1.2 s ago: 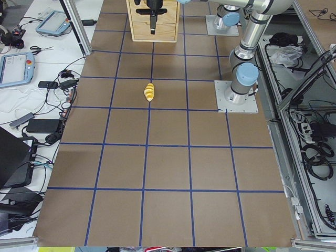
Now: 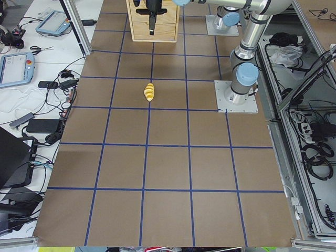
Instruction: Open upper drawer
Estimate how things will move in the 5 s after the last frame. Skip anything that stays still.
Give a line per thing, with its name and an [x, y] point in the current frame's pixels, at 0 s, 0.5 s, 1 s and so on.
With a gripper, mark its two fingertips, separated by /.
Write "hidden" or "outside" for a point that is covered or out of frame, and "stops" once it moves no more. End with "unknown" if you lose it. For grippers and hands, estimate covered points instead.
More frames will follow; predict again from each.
wooden drawer with black handle: [153, 8] [153, 8] [153, 8] [153, 8] [153, 8] [153, 8] [153, 8] [153, 8] [153, 10] [153, 13] [153, 17]
robot gripper: [152, 35]/[152, 33] [150, 41]/[150, 38] [150, 35]/[150, 33] [151, 29]/[151, 27] [151, 25]/[151, 23] [151, 26]/[151, 24] [152, 27]/[152, 25] [151, 27]/[151, 25] [149, 30]/[149, 27] [146, 34]/[146, 31] [145, 39]/[145, 36]

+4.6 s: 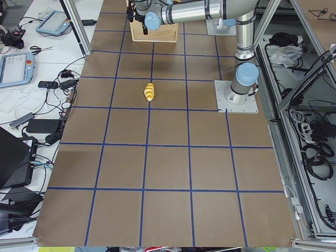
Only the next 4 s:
wooden drawer with black handle: [153, 14] [153, 17] [152, 21] [152, 24] stops
robot gripper: [145, 35]/[146, 33] [145, 39]/[145, 37] [144, 44]/[144, 41] [145, 45]/[145, 43] [149, 40]/[149, 38] [153, 35]/[153, 33] [156, 32]/[156, 30] stops

